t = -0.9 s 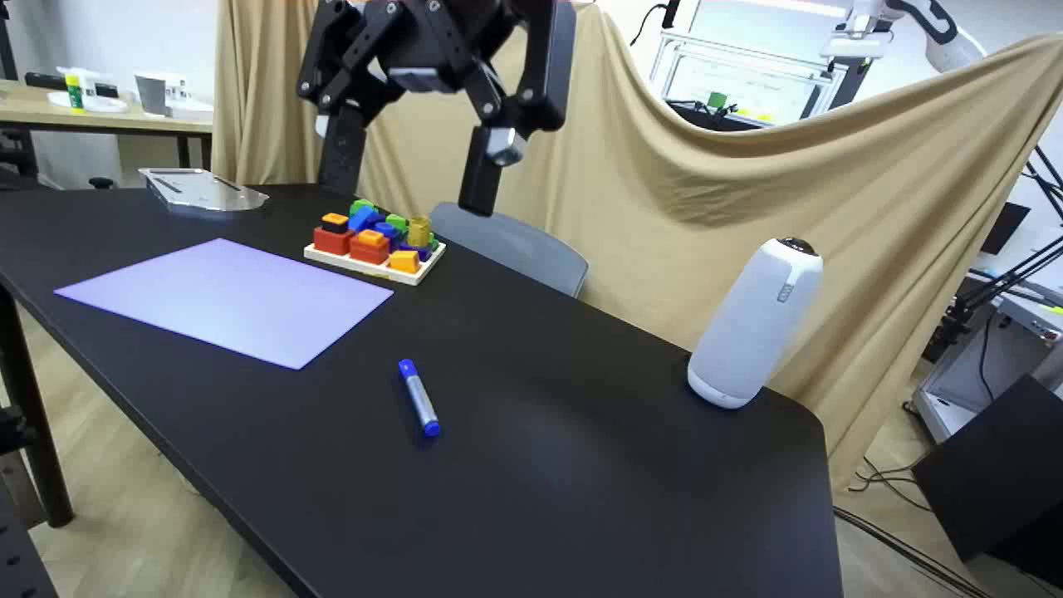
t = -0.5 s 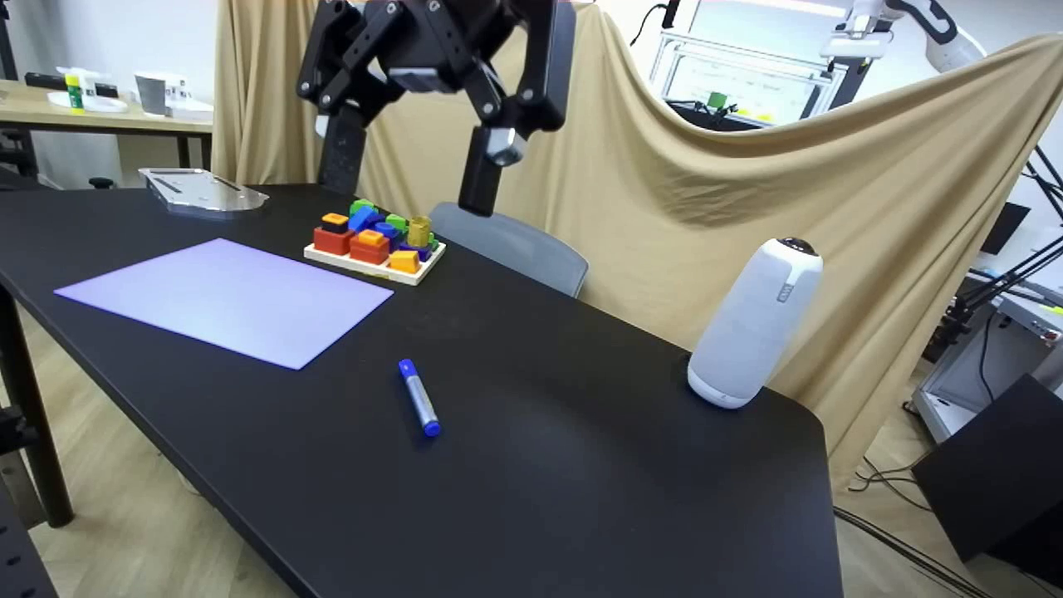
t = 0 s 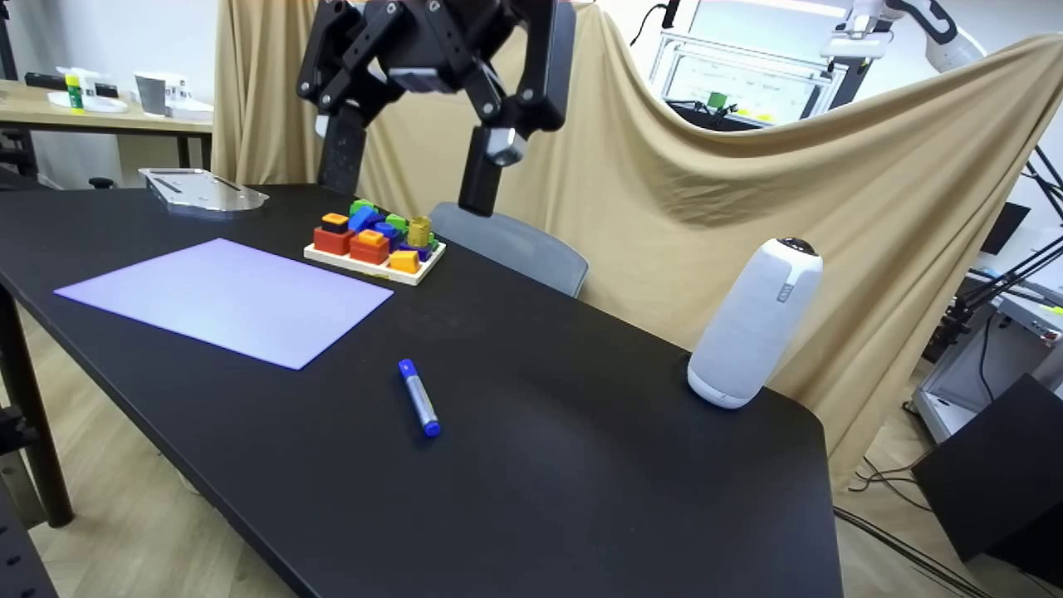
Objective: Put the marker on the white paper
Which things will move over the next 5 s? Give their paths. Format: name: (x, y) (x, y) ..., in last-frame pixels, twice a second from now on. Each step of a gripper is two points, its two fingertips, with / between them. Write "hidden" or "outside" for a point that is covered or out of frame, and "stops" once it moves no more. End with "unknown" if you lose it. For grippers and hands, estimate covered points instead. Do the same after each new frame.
black two-finger gripper: (337, 189)/(475, 213) (398, 224)/(536, 233) (413, 254)/(533, 256) (418, 251)/(516, 244) (348, 234)/(436, 235) (330, 235)/(417, 240) (359, 290)/(447, 298) (371, 333)/(458, 340) (377, 370)/(462, 375) (384, 393)/(461, 396) (394, 385)/(448, 387)

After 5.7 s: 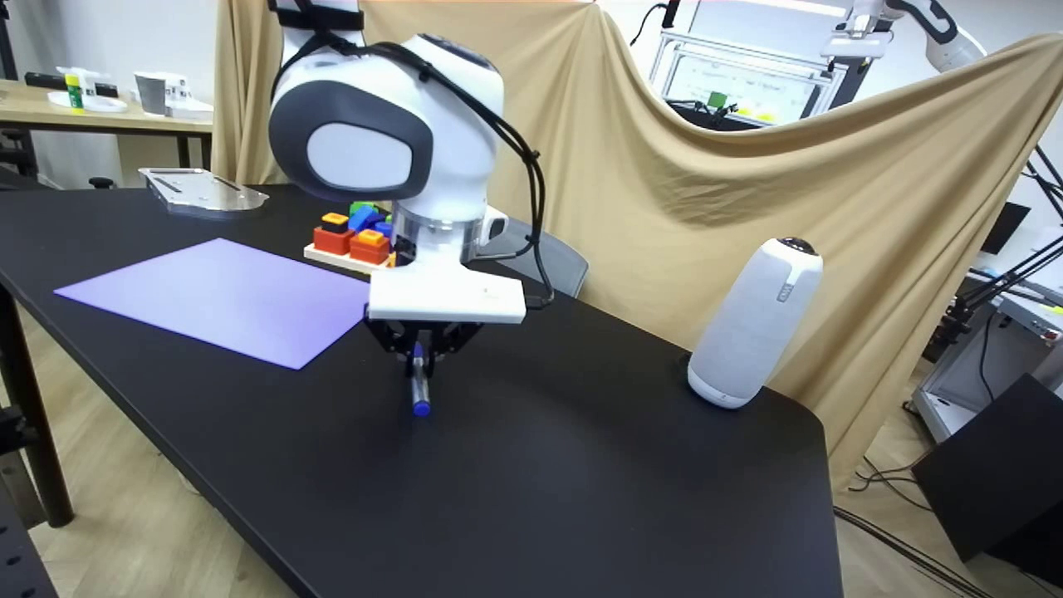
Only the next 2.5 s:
blue marker: (420, 380) (389, 318) (346, 283) (319, 276) (319, 294) (321, 301)
black two-finger gripper: (409, 375)/(430, 375) (380, 315)/(401, 317) (340, 280)/(358, 282) (315, 272)/(331, 276) (312, 286)/(334, 292) (297, 283)/(343, 295)

